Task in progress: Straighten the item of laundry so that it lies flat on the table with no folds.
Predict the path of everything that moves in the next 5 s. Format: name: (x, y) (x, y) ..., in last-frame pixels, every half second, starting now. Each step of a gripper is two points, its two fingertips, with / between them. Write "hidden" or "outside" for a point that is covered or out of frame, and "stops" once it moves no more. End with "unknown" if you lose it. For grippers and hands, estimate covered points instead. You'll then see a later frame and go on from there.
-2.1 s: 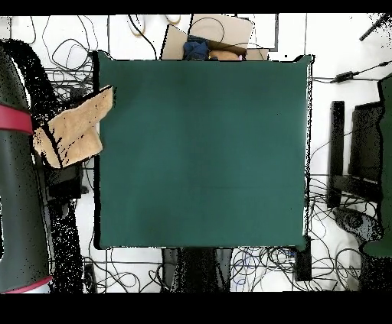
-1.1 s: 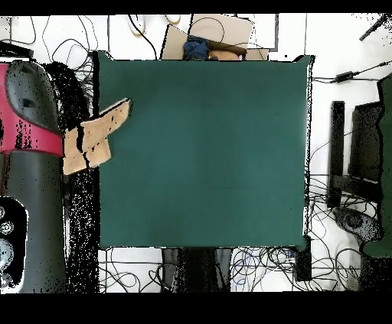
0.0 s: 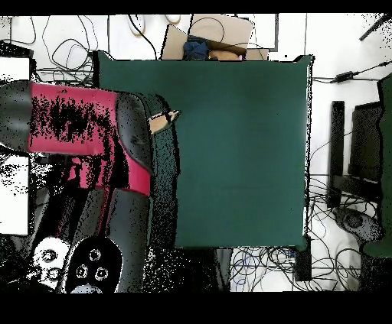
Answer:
tan towel: (124, 134) (137, 132) (145, 131) (148, 132) (149, 133) (149, 134) (151, 134) (156, 135) (164, 135) (174, 137) (190, 141)
gripper: (102, 125)/(102, 125) (123, 124)/(123, 124) (131, 128)/(131, 128) (141, 130)/(141, 130) (160, 131)/(160, 131) (176, 133)/(176, 133) (183, 135)/(183, 135) (191, 139)/(191, 139) (198, 140)/(198, 140) (207, 144)/(207, 144) (228, 147)/(228, 147)

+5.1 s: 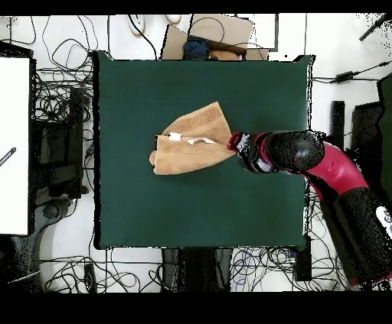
tan towel: (192, 141) (206, 147) (212, 148) stops
gripper: (233, 147)/(233, 147) (253, 150)/(253, 150) (258, 148)/(268, 151) (265, 144)/(274, 147) (260, 142)/(270, 145) (231, 126)/(243, 127) (188, 125)/(202, 123) (174, 126)/(188, 126) (177, 121)/(190, 122) (181, 117)/(193, 119) (193, 116)/(205, 118)

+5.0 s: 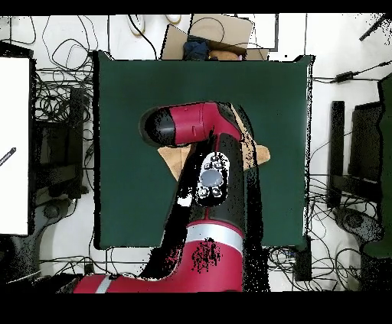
gripper: (193, 116)/(205, 118) (200, 119)/(212, 120) (196, 119)/(207, 121) (190, 123)/(201, 127) (185, 132)/(195, 136) (180, 136)/(191, 140) (181, 141)/(191, 144) (189, 145)/(199, 148) (190, 147)/(200, 151) (190, 148)/(199, 152) (190, 150)/(200, 154)

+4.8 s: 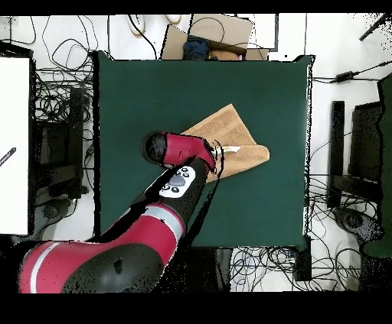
gripper: (190, 149)/(199, 153) (191, 153)/(200, 157) (193, 155)/(202, 160) (194, 155)/(203, 160) (194, 157)/(203, 163) (195, 162)/(204, 168) (195, 163)/(204, 168) (195, 163)/(204, 169) (197, 166)/(205, 172) (201, 171)/(209, 178) (204, 173)/(213, 180)

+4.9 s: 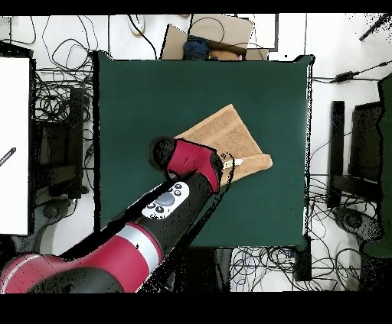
gripper: (204, 173)/(212, 180) (208, 168)/(216, 176) (207, 170)/(215, 177) (201, 176)/(209, 183) (189, 189)/(197, 196) (190, 192)/(198, 199) (196, 193)/(203, 199) (199, 191)/(207, 198) (203, 190)/(211, 197) (207, 184)/(214, 190) (217, 155)/(225, 162)

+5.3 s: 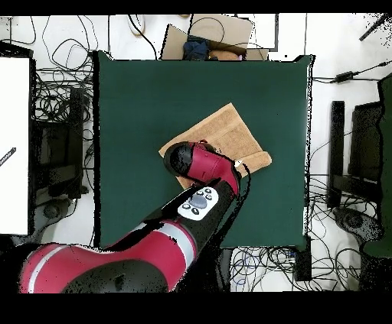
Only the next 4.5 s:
gripper: (217, 150)/(225, 157) (216, 149)/(225, 156) (211, 156)/(219, 164) (208, 158)/(216, 165) (205, 160)/(213, 168) (201, 168)/(209, 175) (199, 169)/(207, 177) (199, 170)/(207, 177) (197, 175)/(205, 181) (194, 178)/(202, 185)

